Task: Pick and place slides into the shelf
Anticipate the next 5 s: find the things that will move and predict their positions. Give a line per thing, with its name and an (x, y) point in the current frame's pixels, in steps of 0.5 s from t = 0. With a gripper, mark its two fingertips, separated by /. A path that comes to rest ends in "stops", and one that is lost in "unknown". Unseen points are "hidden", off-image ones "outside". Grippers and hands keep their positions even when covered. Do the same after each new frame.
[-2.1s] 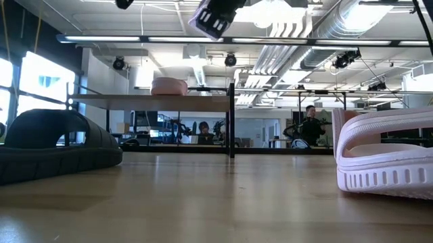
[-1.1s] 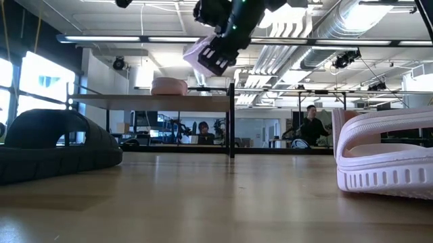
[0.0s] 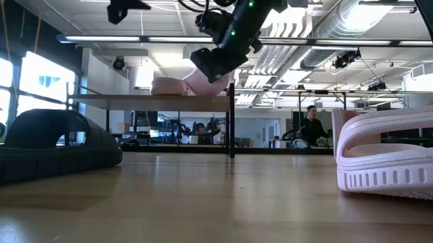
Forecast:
pink slide sandal: (206, 80) (206, 80) (206, 80) (206, 80) (206, 80) (206, 80) (208, 77) (214, 63) (216, 60) (214, 70) (213, 78)
robot's left gripper: (150, 10)/outside (156, 26)/(158, 15) (154, 31)/(157, 20) stops
robot's right gripper: (210, 81)/(218, 77) (208, 78)/(218, 75) (218, 61)/(226, 59) (221, 15)/(227, 14) (213, 63)/(217, 60) (209, 78)/(214, 74) (210, 78)/(210, 78) (216, 54)/(216, 53) (218, 54)/(218, 54) (217, 71)/(217, 71) (219, 76)/(219, 76)

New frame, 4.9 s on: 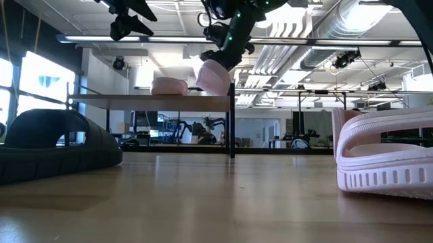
pink slide sandal: (213, 78) (212, 78) (212, 80) (211, 82) (210, 85) (207, 88) (207, 88) (207, 88) (207, 88) (210, 87) (213, 87)
robot's left gripper: (153, 34)/(156, 23) (153, 34)/(156, 23) (152, 36)/(156, 26) (157, 56)/(160, 48) (157, 75)/(162, 72) (162, 74)/(165, 73) (163, 83)/(164, 87) (169, 80)/(170, 83) (175, 81)/(175, 81) (179, 81)/(179, 81) (181, 80)/(181, 80)
robot's right gripper: (219, 76)/(219, 76) (217, 78)/(217, 78) (217, 79)/(218, 79) (214, 79)/(221, 77) (214, 83)/(219, 81) (213, 73)/(217, 71) (227, 58)/(230, 55) (231, 56)/(233, 54) (235, 58)/(236, 57) stops

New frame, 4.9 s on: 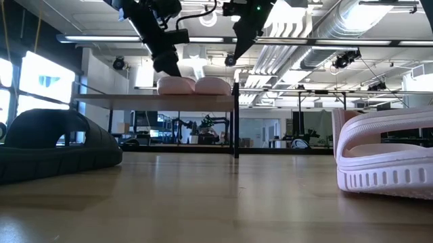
pink slide sandal: (390, 153) (390, 153) (390, 153) (390, 153) (390, 153) (390, 153) (390, 153) (390, 153) (371, 151) (314, 98) (279, 33)
robot's left gripper: (181, 80)/(181, 80) (181, 79)/(182, 81) (173, 72)/(176, 75) (177, 55)/(180, 53) (186, 31)/(185, 18) (184, 20)/(180, 2) (183, 21)/(181, 2) (183, 21)/(181, 2) (183, 21)/(183, 1) (187, 5)/outside (190, 1)/outside
robot's right gripper: (235, 59)/(236, 59) (235, 59)/(236, 59) (235, 60)/(235, 59) (264, 32)/(264, 33) (326, 4)/(326, 8) (357, 8)/(358, 15) (394, 56)/(395, 78) (419, 74)/(415, 114) (402, 116)/(402, 121) (281, 68)/(281, 68) (276, 9)/(276, 9)

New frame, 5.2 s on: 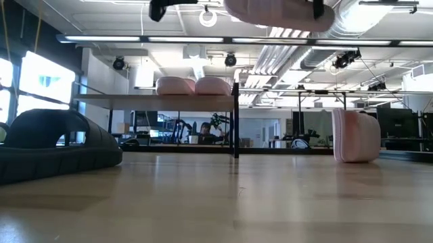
pink slide sandal: (277, 11) (258, 7) (246, 9) (244, 7) (239, 4) (233, 1) (220, 1) hidden hidden (222, 1) (229, 2)
robot's left gripper: (200, 0)/outside (210, 7)/outside (211, 5)/outside (211, 5)/(212, 2) outside outside outside outside outside outside outside

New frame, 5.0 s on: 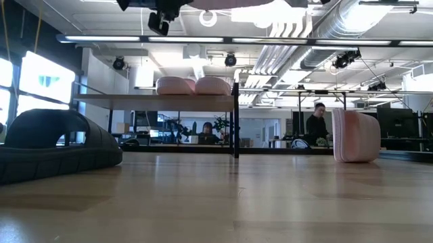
pink slide sandal: (229, 2) (229, 2) hidden hidden hidden (216, 76) (222, 96) (225, 116) (224, 133) (220, 146) (221, 145)
robot's left gripper: outside outside outside (192, 2)/outside (195, 5)/outside (195, 2)/outside outside outside outside outside (151, 75)/(151, 68)
robot's right gripper: outside outside outside outside outside (270, 32)/(269, 31) (276, 95)/(275, 93) (268, 112)/(267, 108) (253, 124)/(252, 120) (257, 125)/(252, 128) (309, 89)/(305, 97)

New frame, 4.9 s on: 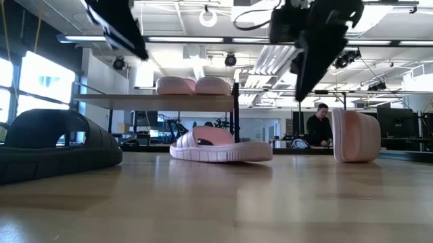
pink slide sandal: (221, 145) (221, 145) (221, 145) (216, 145) (213, 146) (216, 146) (218, 146) (212, 145) (214, 145) stops
robot's left gripper: (148, 61)/(146, 53) (157, 126)/(159, 127) (177, 144)/(179, 145) (187, 147)/(187, 147) (191, 154)/(191, 154) (199, 163)/(199, 163) (196, 163)/(196, 163) (182, 155)/(182, 155) (191, 158)/(191, 158) (192, 157)/(192, 158) (179, 151)/(180, 151)
robot's right gripper: (302, 91)/(297, 101) (291, 127)/(291, 127) (277, 145)/(277, 145) (258, 144)/(258, 144) (264, 147)/(264, 147) (252, 161)/(252, 161) (248, 158)/(248, 158) (247, 157)/(247, 157) (243, 154)/(243, 154) (243, 154)/(243, 154) (257, 150)/(257, 150)

